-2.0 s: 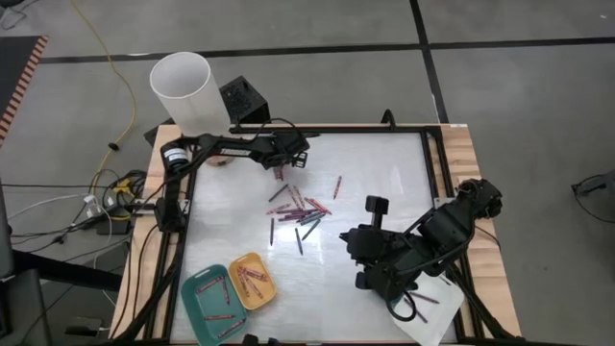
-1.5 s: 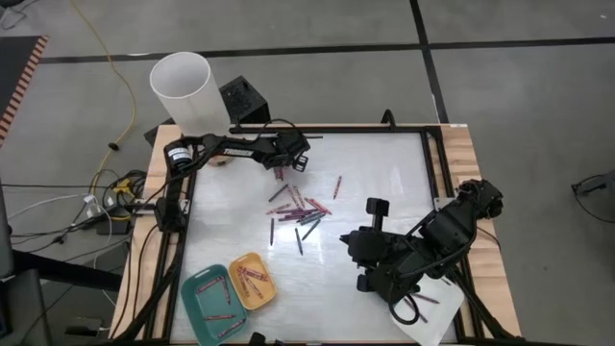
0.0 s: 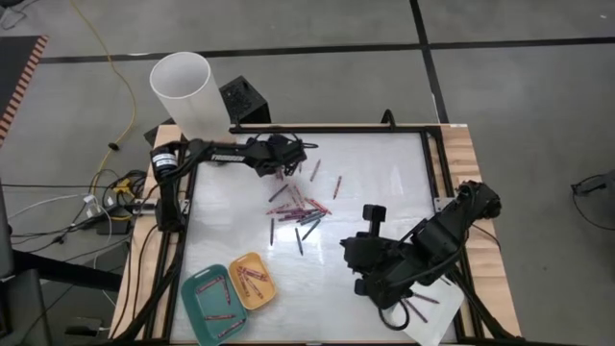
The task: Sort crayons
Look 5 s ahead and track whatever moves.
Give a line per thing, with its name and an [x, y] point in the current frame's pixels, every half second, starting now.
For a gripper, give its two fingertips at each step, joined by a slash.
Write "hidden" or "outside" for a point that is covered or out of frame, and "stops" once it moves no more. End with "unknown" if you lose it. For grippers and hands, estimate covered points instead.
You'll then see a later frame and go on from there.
red crayon: [281, 170] [281, 170] [281, 170] [281, 170] [280, 172] [280, 174] hidden hidden hidden [317, 137] [303, 137]
red crayon: [277, 169] [277, 169] [276, 169] [276, 169] [274, 173] [273, 176] hidden [323, 158] [336, 157] [344, 155] [351, 154]
red crayon: [315, 170] [322, 173] [327, 175] [332, 176] [332, 176] [332, 176] [332, 176] [332, 176] [335, 178] stops
purple crayon: [300, 162] [298, 162] [298, 162] [299, 162] hidden hidden hidden [322, 166] [331, 165] stops
blue crayon: [310, 230] [310, 230] [310, 230] [310, 230] [310, 230] [310, 230] [311, 232] [316, 242] [320, 251] stops
robot's left gripper: [272, 151]/[272, 151] [270, 148]/[270, 148] [270, 149]/[270, 149] [270, 151]/[270, 151] [272, 157]/[272, 157] [283, 166]/[283, 166] [295, 187]/[295, 187] [290, 163]/[290, 163] [288, 145]/[288, 145] [289, 154]/[289, 154] [296, 177]/[296, 177]
robot's right gripper: [343, 241]/[343, 241] [341, 242]/[341, 242] [338, 245]/[338, 245] [336, 247]/[336, 247] [335, 247]/[335, 247] [333, 249]/[333, 249] [333, 249]/[333, 249] [332, 249]/[332, 249] [332, 247]/[332, 247] [330, 247]/[330, 247] [339, 186]/[339, 186]

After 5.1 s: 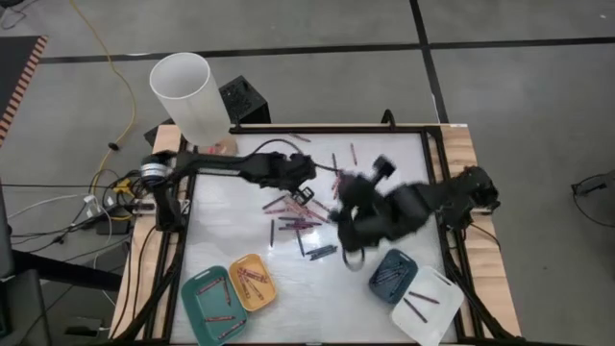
red crayon: [353, 154] [359, 154] [364, 153] stops
robot's left gripper: [297, 178]/[297, 178] [266, 179]/[266, 179] [250, 186]/[250, 186] [245, 185]/[245, 185] [243, 188]/[243, 188] stops
robot's right gripper: [343, 167]/[343, 167] [338, 132]/[338, 132] [314, 123]/[314, 123] [307, 129]/[307, 129] [307, 132]/[307, 132] [305, 137]/[305, 137] [296, 143]/[296, 143] [298, 142]/[300, 134] [300, 144]/[303, 136] [304, 147]/[306, 139] [306, 149]/[307, 143]

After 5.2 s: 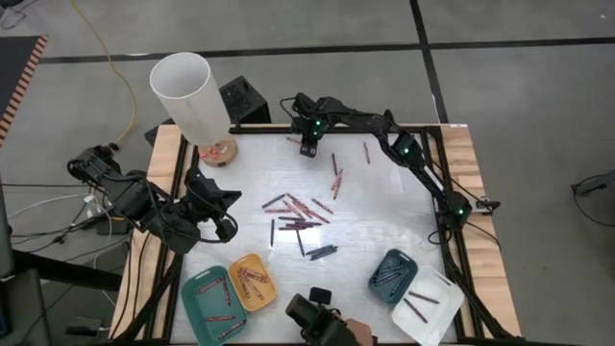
red crayon: [297, 141] [298, 140] [293, 142] [270, 177] [239, 233] [216, 279] [211, 299] [214, 299] [217, 298] [218, 302] [213, 297]
robot's left gripper: [243, 192]/[243, 192] [243, 192]/[243, 192] [236, 194]/[236, 194] [226, 195]/[226, 195] stops
robot's right gripper: [307, 148]/[308, 144] [308, 146]/[308, 146] [307, 141]/[307, 141] [279, 180]/[279, 180] [242, 234]/[242, 234] [227, 275]/[227, 275] [219, 297]/[219, 297] [225, 299]/[225, 298] [230, 293]/[230, 293] [230, 296]/[228, 291] [250, 218]/[250, 212]

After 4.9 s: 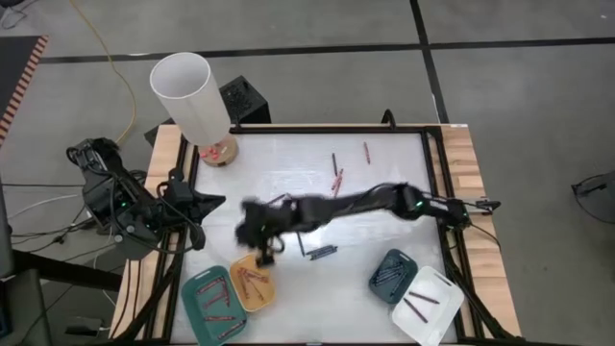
red crayon: [214, 300] [209, 287] stops
robot's left gripper: [226, 198]/[226, 198] [219, 193]/[219, 193] [212, 203]/[212, 203] [208, 209]/[208, 209] [195, 233]/[195, 233] [203, 201]/[203, 201] [207, 176]/[207, 176] stops
robot's right gripper: [237, 245]/[236, 238] [328, 150]/[331, 145] [364, 134]/[368, 130] [366, 155]/[374, 150] [360, 148]/[369, 144] [364, 155]/[373, 150] [364, 152]/[372, 149] [363, 154]/[371, 152] [365, 159]/[368, 158] [361, 153]/[361, 153] [314, 171]/[314, 170]

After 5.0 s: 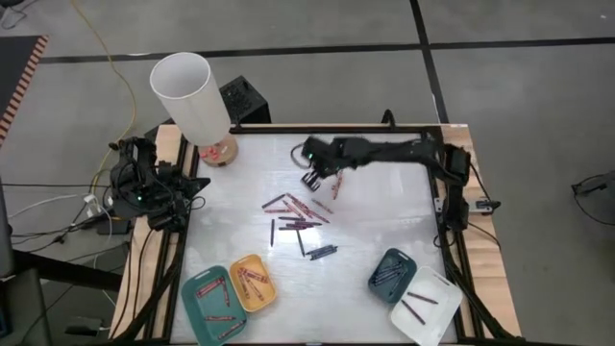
red crayon: hidden [252, 220] [217, 272] [209, 292] [220, 298] [217, 297] [211, 298] [211, 295] stops
robot's right gripper: [314, 171]/[314, 170] [256, 228]/[256, 228] [215, 277]/[215, 277] [217, 291]/[217, 291] [220, 297]/[220, 297] [221, 297]/[220, 292] [217, 295]/[215, 290] [241, 252]/[239, 246] [308, 188]/[307, 183] [329, 188]/[329, 184] [327, 198]/[329, 191]

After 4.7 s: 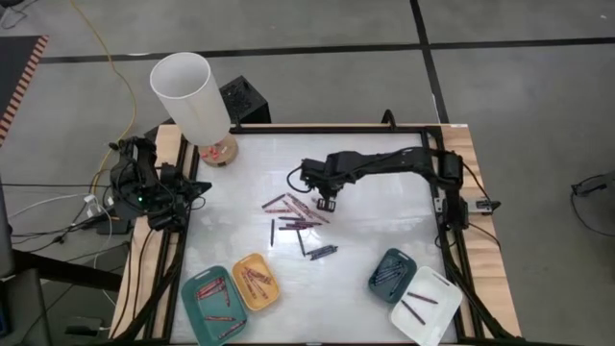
orange crayon: [322, 206] hidden hidden hidden hidden [290, 203] [273, 228] [257, 256] [255, 267] [254, 277] [254, 278]
robot's right gripper: [325, 190]/[326, 186] [325, 202]/[328, 192] [320, 210]/[322, 199] [324, 211]/[327, 200] [325, 205]/[325, 204] [310, 196]/[310, 196] [267, 229]/[267, 228] [253, 269]/[253, 269] [249, 281]/[249, 281] [253, 280]/[252, 276] [278, 243]/[278, 237]

